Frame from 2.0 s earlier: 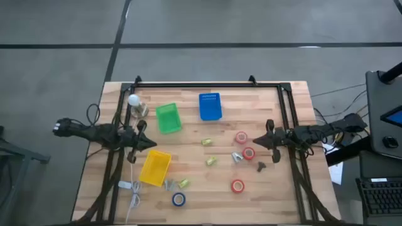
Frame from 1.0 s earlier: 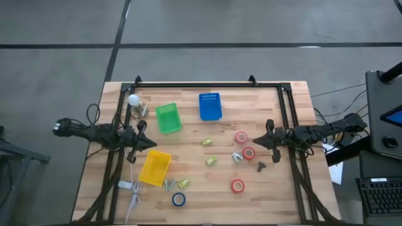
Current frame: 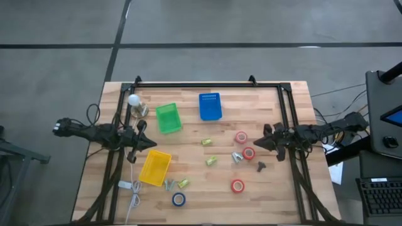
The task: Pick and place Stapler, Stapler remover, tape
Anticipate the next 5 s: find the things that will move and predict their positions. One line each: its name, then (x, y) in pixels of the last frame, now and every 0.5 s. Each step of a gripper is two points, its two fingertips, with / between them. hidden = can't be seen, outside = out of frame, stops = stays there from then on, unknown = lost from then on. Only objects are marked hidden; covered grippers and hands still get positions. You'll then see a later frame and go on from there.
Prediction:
pinkish red tape roll: (241, 137) (241, 137) (241, 137) (241, 137) (241, 137) (241, 137) (231, 119) (215, 105) (212, 102) stops
robot's right gripper: (253, 143)/(253, 143) (247, 138)/(248, 135) (242, 131)/(246, 128) (240, 132)/(244, 129) (242, 136)/(246, 132) (242, 134)/(243, 133) (231, 116)/(233, 115) (217, 102)/(218, 101) (213, 99)/(215, 98) (212, 100)/(213, 98) (212, 100)/(216, 96)

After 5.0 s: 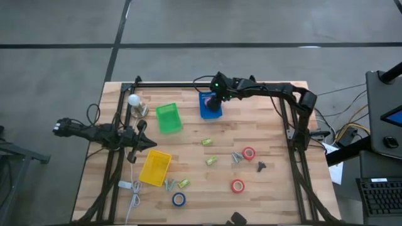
red tape roll: (249, 153) (249, 153) (249, 153) (249, 153) (249, 153) (249, 153) (247, 152) (245, 152) (241, 149) (234, 143) (230, 136)
robot's right gripper: (212, 100)/(216, 96) (222, 119)/(225, 112) (240, 138)/(244, 132) (248, 147)/(251, 141) (251, 150)/(254, 144) (249, 151)/(252, 145) (249, 152)/(252, 146) (248, 149)/(249, 148) (241, 144)/(242, 142) (235, 141)/(236, 139) (231, 132)/(232, 131)

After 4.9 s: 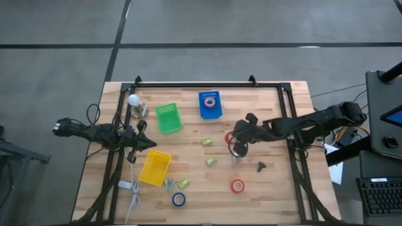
red tape roll: (231, 138) (227, 129) (224, 130) (222, 130) (220, 129) (219, 129) (217, 118) (213, 105) (210, 99) stops
robot's right gripper: (232, 134)/(233, 133) (229, 125)/(229, 124) (225, 127)/(226, 125) (224, 128)/(224, 126) (221, 126)/(222, 124) (221, 125)/(222, 124) (219, 116)/(220, 115) (216, 100)/(217, 99) (211, 96)/(212, 95) stops

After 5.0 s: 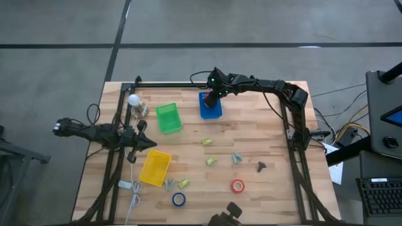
robot's right gripper: (210, 97)/(213, 94) (209, 92)/(213, 87) (209, 95)/(212, 91) (212, 93)/(213, 91) (216, 103)/(216, 103) (227, 135)/(227, 135) (232, 161)/(233, 159) (235, 182)/(235, 175) (239, 186)/(239, 178) (239, 184)/(239, 179) (237, 179)/(237, 178)

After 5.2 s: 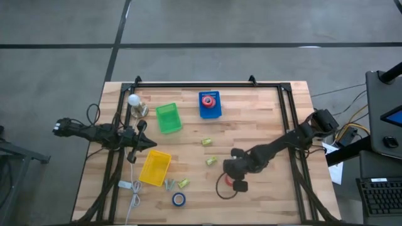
red tape roll: (231, 180) (214, 154) (210, 111) (211, 105) (211, 107) (211, 107) (209, 108) stops
robot's right gripper: (230, 175)/(230, 173) (213, 150)/(213, 148) (211, 109)/(212, 107) (214, 102)/(215, 100) (214, 104)/(215, 102) (214, 104)/(216, 101) (213, 105)/(216, 99) (206, 117)/(208, 112) (216, 136)/(217, 131) (225, 145)/(225, 145) (239, 142)/(239, 142)

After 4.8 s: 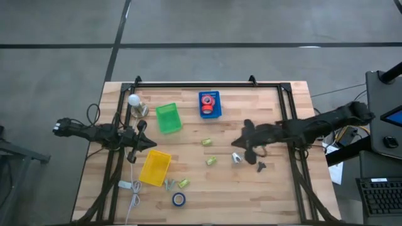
robot's left gripper: (157, 145)/(157, 145) (157, 145)/(157, 145) (157, 145)/(157, 145) (157, 145)/(157, 145) (149, 125)/(149, 125) (161, 124)/(161, 125) (183, 138)/(184, 144) (185, 169)/(188, 175) (177, 186)/(180, 192) (175, 181)/(178, 187) (172, 181)/(175, 187)
robot's right gripper: (231, 145)/(231, 145) (244, 146)/(244, 146) (249, 147)/(249, 147) (252, 153)/(252, 153) (250, 150)/(250, 150) (252, 152)/(252, 152) (250, 144)/(250, 144) stops

